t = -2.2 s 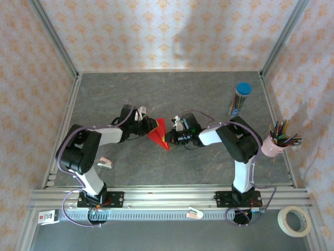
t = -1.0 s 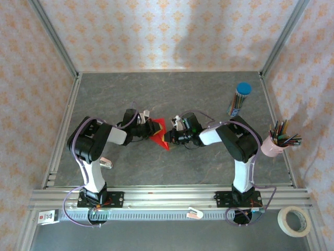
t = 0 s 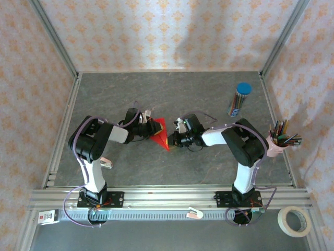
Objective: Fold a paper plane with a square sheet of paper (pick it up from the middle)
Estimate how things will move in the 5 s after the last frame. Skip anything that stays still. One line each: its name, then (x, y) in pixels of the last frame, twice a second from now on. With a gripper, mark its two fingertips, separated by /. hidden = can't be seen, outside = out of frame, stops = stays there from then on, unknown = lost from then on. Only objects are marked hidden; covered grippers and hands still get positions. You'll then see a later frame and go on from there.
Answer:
robot's right gripper: (167, 143)/(168, 143) (167, 138)/(172, 138) (163, 137)/(169, 137) (166, 138)/(170, 138) (167, 138)/(170, 138) (166, 139)/(170, 138) (166, 139)/(170, 138) (166, 139)/(170, 138) (167, 137)/(172, 137) (168, 138)/(171, 138) (170, 142)/(171, 142)

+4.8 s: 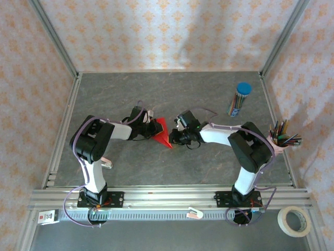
robot's left gripper: (163, 130)/(163, 130) (163, 130)/(164, 130) (164, 129)/(165, 129) (164, 128)/(164, 128) (168, 137)/(168, 136) stops

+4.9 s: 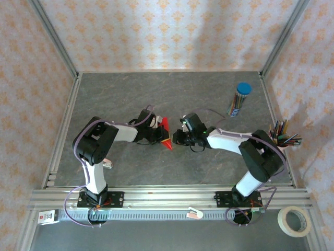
robot's left gripper: (169, 138)/(169, 138) (169, 138)/(169, 138) (169, 138)/(170, 138) (169, 138)/(170, 138) (169, 138)/(170, 138) (169, 138)/(170, 138) (170, 138)/(170, 137) (166, 130)/(166, 130) (164, 128)/(165, 127) (160, 121)/(161, 121) (150, 112)/(151, 111)
robot's right gripper: (173, 140)/(175, 140) (169, 144)/(169, 144) (169, 145)/(169, 145) (169, 147)/(169, 147) (170, 146)/(170, 146) (168, 143)/(168, 143) (170, 144)/(170, 144) stops

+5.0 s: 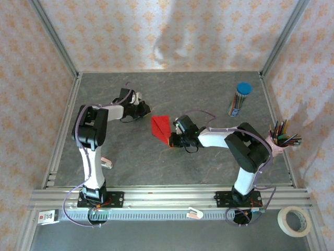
robot's left gripper: (150, 112)/(151, 111) (162, 121)/(163, 121) (165, 131)/(166, 131) (165, 131)/(166, 131) (166, 131)/(166, 131) (166, 131)/(166, 131) (166, 131)/(166, 131) (165, 118)/(169, 115) (142, 122)/(151, 113) stops
robot's right gripper: (171, 144)/(171, 144) (171, 143)/(171, 143) (172, 143)/(172, 143) (173, 143)/(173, 143) (166, 134)/(166, 134) (167, 137)/(167, 137) (175, 149)/(175, 149) (174, 130)/(178, 131) (165, 124)/(170, 125) stops

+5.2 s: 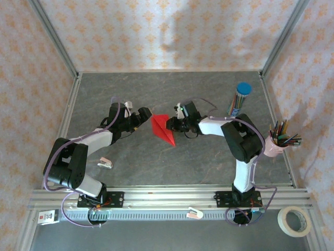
red folded paper: (162, 128) (161, 122) (157, 109) (159, 109) (158, 107) (156, 106) (143, 103) (139, 114) (142, 118) (144, 118) (146, 119)
robot's left gripper: (141, 122)/(151, 113) (143, 119)/(152, 111) (157, 113)/(161, 110) (161, 111)/(162, 109) (161, 111)/(162, 110) (160, 111)/(160, 111) (148, 111)/(148, 111) (141, 121)/(142, 122) (142, 125)/(145, 126) (143, 125)/(148, 127) (147, 126)/(149, 127)
robot's right gripper: (166, 126)/(169, 127) (167, 119)/(167, 119) (163, 106)/(163, 106) (162, 105)/(162, 105) (162, 104)/(163, 105) (172, 98)/(176, 100) (186, 99)/(193, 103) (191, 102)/(199, 106) stops

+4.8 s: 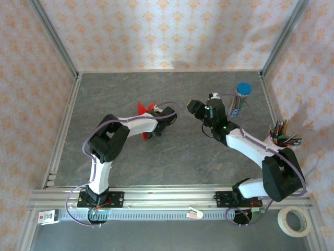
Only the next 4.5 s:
red folded paper: (145, 119) (148, 119) (149, 120) (150, 120) (151, 121) (151, 121) (152, 121) (159, 123) (164, 124) (165, 124)
robot's left gripper: (146, 126)/(150, 127) (149, 126)/(150, 127) (151, 128)/(154, 129) (153, 124)/(159, 125) (148, 112)/(158, 112) (124, 119)/(136, 114) (127, 118)/(139, 113) (132, 119)/(144, 115) (146, 126)/(159, 128) (155, 131)/(166, 133)
robot's right gripper: (190, 104)/(198, 108) (190, 104)/(198, 108) (191, 104)/(198, 108) (192, 103)/(199, 108) (183, 108)/(191, 112) (156, 118)/(163, 119) (156, 119)/(159, 119) (164, 123)/(165, 123) (168, 123)/(168, 123) (168, 124)/(168, 124)

